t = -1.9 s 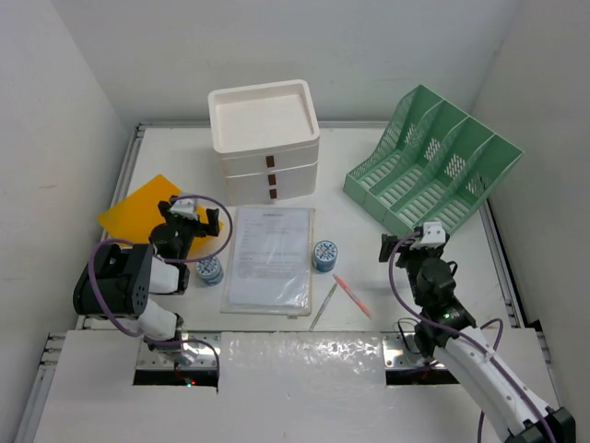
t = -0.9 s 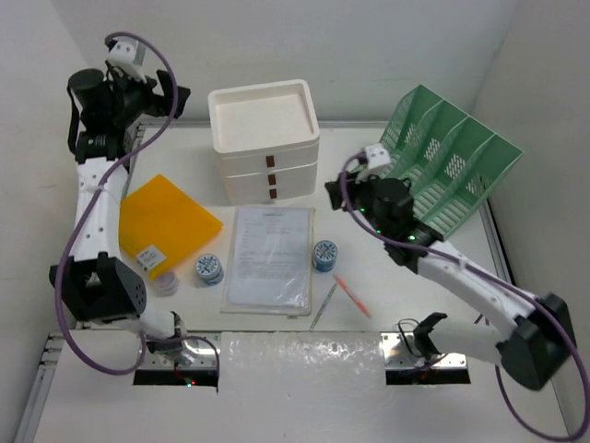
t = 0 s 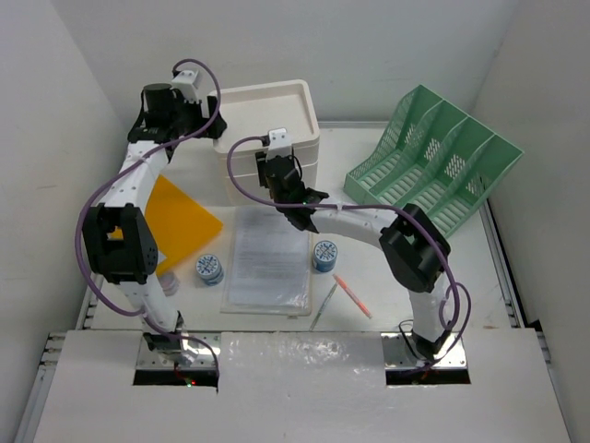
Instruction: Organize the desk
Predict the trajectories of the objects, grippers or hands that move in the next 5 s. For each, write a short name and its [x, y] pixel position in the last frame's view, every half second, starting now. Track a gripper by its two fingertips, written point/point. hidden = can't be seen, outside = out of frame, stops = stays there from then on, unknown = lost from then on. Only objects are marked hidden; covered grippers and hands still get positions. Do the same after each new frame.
white drawer with brown handle: [267, 141] [267, 141] [268, 145] [271, 166] [272, 173] stops
robot's left gripper: [200, 120]/[226, 124] [203, 120]/[228, 124] [203, 120]/[228, 123] [202, 120]/[227, 122] [201, 119]/[226, 121] [197, 112]/[227, 116] [157, 100]/[194, 121] [181, 239]/[196, 268] [198, 249]/[209, 279] [204, 254]/[214, 280] [196, 233]/[204, 254]
robot's right gripper: [265, 163]/[279, 160] [270, 160]/[276, 159] [271, 165]/[272, 165] [273, 191]/[274, 190] [272, 203]/[274, 202] [266, 222]/[293, 203] [305, 245]/[334, 225] [314, 253]/[344, 233] stops

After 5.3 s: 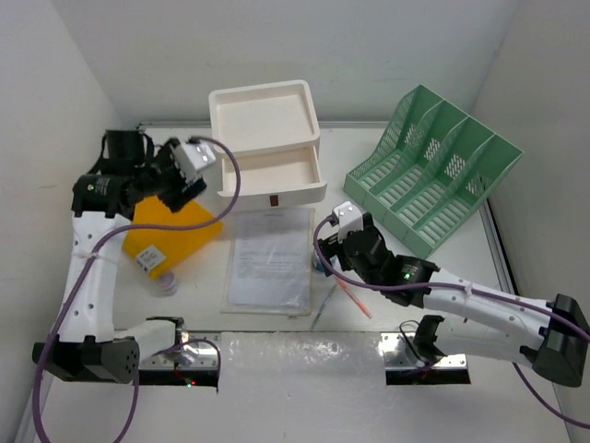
blue jar with patterned lid: hidden [259, 162] [271, 168] [284, 163] [284, 161] [285, 161] [289, 163] [299, 166] [293, 175] stops
robot's left gripper: [184, 171]/[198, 194] [245, 153]/[259, 171] [259, 161]/[275, 173] [274, 154]/[286, 171] [277, 151]/[287, 171] [276, 152]/[287, 171] [267, 140]/[285, 172] [249, 136]/[271, 168] [243, 137]/[266, 167] [275, 150]/[290, 184] [286, 161]/[302, 198]
robot's right gripper: [320, 252]/[351, 234] [326, 252]/[358, 235] [325, 252]/[357, 235] [307, 143]/[343, 134] [276, 156]/[305, 149] [271, 157]/[294, 154] [280, 158]/[302, 156] [288, 159]/[311, 154] [274, 162]/[305, 151] [334, 159]/[373, 148] [347, 253]/[375, 238]

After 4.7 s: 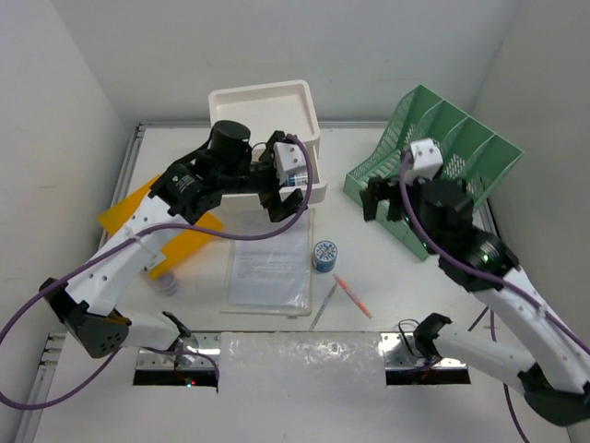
blue jar with patterned lid: [324, 256] [324, 256] [324, 256] [329, 259] [348, 232] [347, 221] [337, 220] [331, 218] [331, 219] [336, 221] [337, 224]
robot's left gripper: [295, 167]/[306, 204] [282, 163]/[299, 199] [277, 164]/[295, 200] [277, 167]/[295, 202] [299, 178]/[304, 218] [313, 178]/[300, 217] [296, 161]/[279, 193] [317, 193]/[292, 213] [339, 204]/[315, 225] [342, 209]/[324, 228] [341, 212]/[324, 232]
robot's right gripper: [360, 190]/[400, 180] [342, 255]/[370, 239] [316, 264]/[337, 241] [318, 264]/[331, 249] [335, 239]/[351, 224] [339, 223]/[354, 209] [333, 220]/[347, 206] [326, 220]/[336, 203] [326, 223]/[336, 206] [329, 225]/[338, 208] [329, 229]/[337, 211]

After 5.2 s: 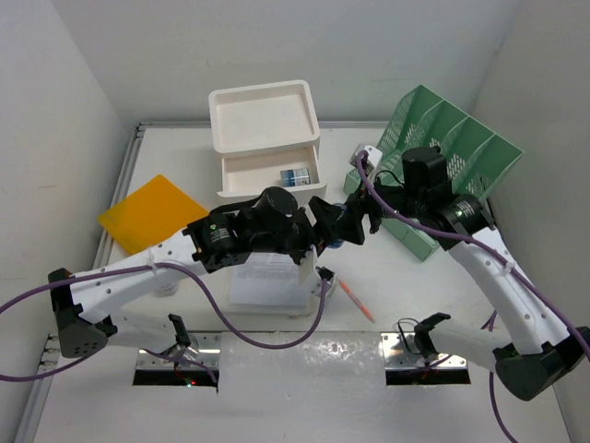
white drawer cabinet: [265, 142] [265, 142] [265, 142] [265, 142] [265, 142] [265, 142] [265, 142] [265, 141] [264, 134] stops
white drawer with brown handle: [272, 176] [272, 176] [272, 176] [272, 176] [272, 176] [272, 176] [272, 176] [272, 175] [270, 165] [269, 162] [266, 158]
blue jar with patterned lid: [296, 177] hidden [296, 177] [296, 177] [296, 177] [296, 177] [296, 177] [296, 176] [293, 165] [292, 162] [289, 159]
blue jar with patterned lid: [336, 226] hidden [259, 142] [243, 158] [245, 167] [247, 177] [248, 180] [248, 179] [247, 168] [245, 165] [243, 160]
robot's left gripper: [340, 212]/[324, 234] [306, 172]/[309, 204] [221, 140]/[248, 151] [229, 169]/[253, 176] [230, 164]/[263, 174] [189, 101]/[227, 112] [194, 117]/[228, 125] [203, 120]/[229, 125] [212, 121]/[222, 123] stops
robot's right gripper: [327, 232]/[338, 211] [345, 214]/[370, 187] [349, 198]/[380, 180] [341, 199]/[372, 183] [335, 197]/[365, 183] [308, 201]/[316, 197] [278, 217]/[291, 211] [267, 207]/[279, 202] [268, 191]/[278, 187] [275, 184]/[275, 184] [270, 180]/[270, 179]

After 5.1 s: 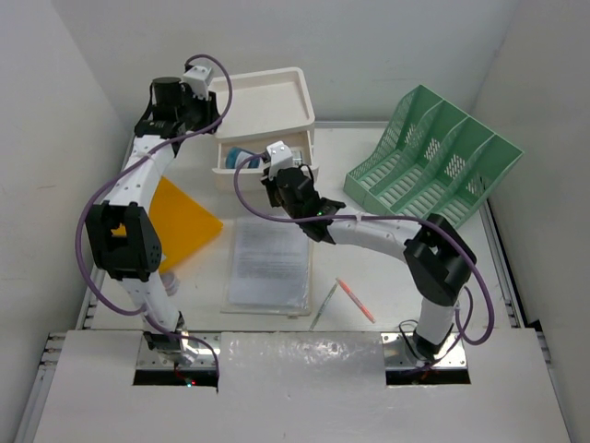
blue jar with patterned lid: [289, 159] [291, 152] [292, 153] [292, 155] [293, 153] [297, 154] [296, 150] stops
robot's right gripper: [270, 179]/[271, 178] [279, 169]/[280, 169] [304, 123]/[323, 115] [309, 147]/[325, 142] [315, 147]/[316, 147] [317, 148]/[318, 147] [317, 141]/[318, 141] [309, 135]/[320, 134] [310, 123]/[335, 119] [277, 183]/[294, 176] [275, 178]/[285, 174]

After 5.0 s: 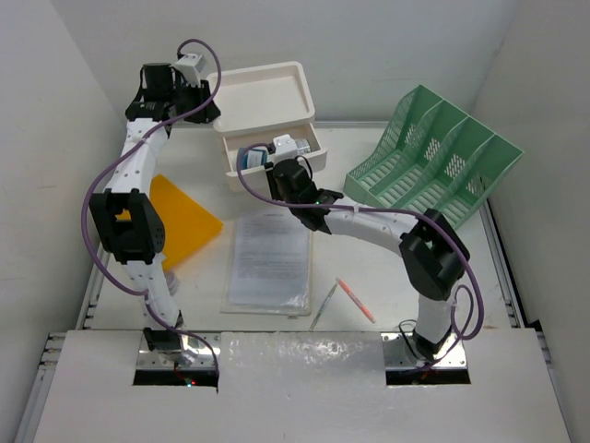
white drawer cabinet: [262, 126] [262, 126] [261, 123] [257, 115] [257, 114] [257, 114] [257, 114] [257, 114] [257, 114] [257, 114] [266, 121]
white drawer with brown handle: [274, 156] [274, 155] [272, 150] [269, 138] [264, 128] [261, 115] [259, 109] [259, 109] [259, 109] [259, 109] [266, 117]
blue jar with patterned lid: [295, 149] [295, 148] [293, 143] [291, 130] [286, 126] hidden hidden hidden hidden hidden hidden
blue jar with patterned lid: [252, 159] [252, 158] [249, 154] [250, 146] [243, 133] [240, 125] hidden hidden hidden hidden hidden
robot's left gripper: [214, 112]/[221, 113] [214, 111]/[221, 112] [213, 109]/[219, 110] [210, 104]/[217, 106] [211, 105]/[217, 107] [212, 106]/[218, 108] [212, 106]/[218, 108] [212, 108]/[216, 109] [214, 112]/[215, 113] [214, 112]/[215, 113] [221, 131]/[222, 131]
robot's right gripper: [274, 178]/[285, 175] [281, 174]/[282, 174] [279, 170]/[280, 169] [281, 157]/[282, 157] [267, 147]/[268, 146] [269, 132]/[270, 132] [266, 130]/[270, 130] [285, 120]/[307, 115] [292, 71]/[313, 69] [304, 92]/[306, 92] [313, 108]/[315, 108]

